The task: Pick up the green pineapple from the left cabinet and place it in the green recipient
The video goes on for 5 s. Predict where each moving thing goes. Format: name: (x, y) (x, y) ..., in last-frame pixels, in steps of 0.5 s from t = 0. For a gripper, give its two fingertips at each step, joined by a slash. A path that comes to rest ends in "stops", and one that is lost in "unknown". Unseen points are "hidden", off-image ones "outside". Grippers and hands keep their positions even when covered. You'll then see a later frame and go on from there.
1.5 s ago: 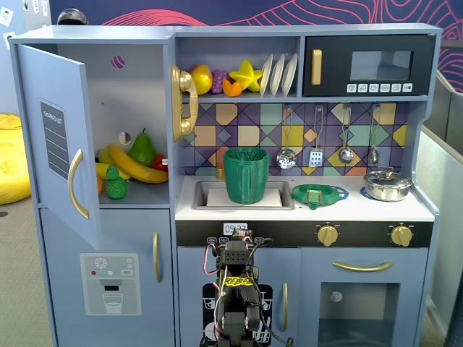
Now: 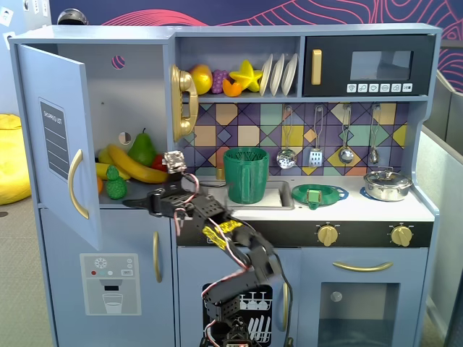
gripper: (144, 186)/(163, 182) (133, 181)/(154, 175) (131, 172)/(152, 167) (125, 173)/(147, 168) (113, 173)/(135, 168) (110, 172)/(116, 170) (131, 161)/(137, 158) (222, 141)/(229, 140) (238, 128)/(244, 128) (248, 130)/(270, 130) (239, 166)/(263, 165)

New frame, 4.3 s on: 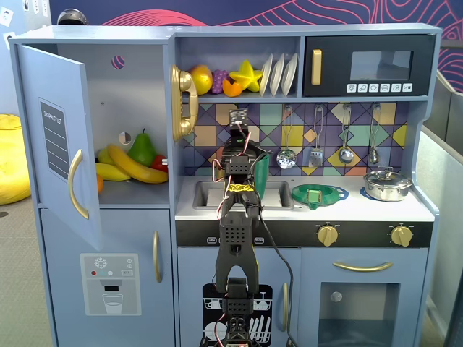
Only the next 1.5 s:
gripper: (243, 130)/(253, 129) (246, 136)/(270, 137) (237, 236)/(259, 236) (239, 297)/(260, 299)

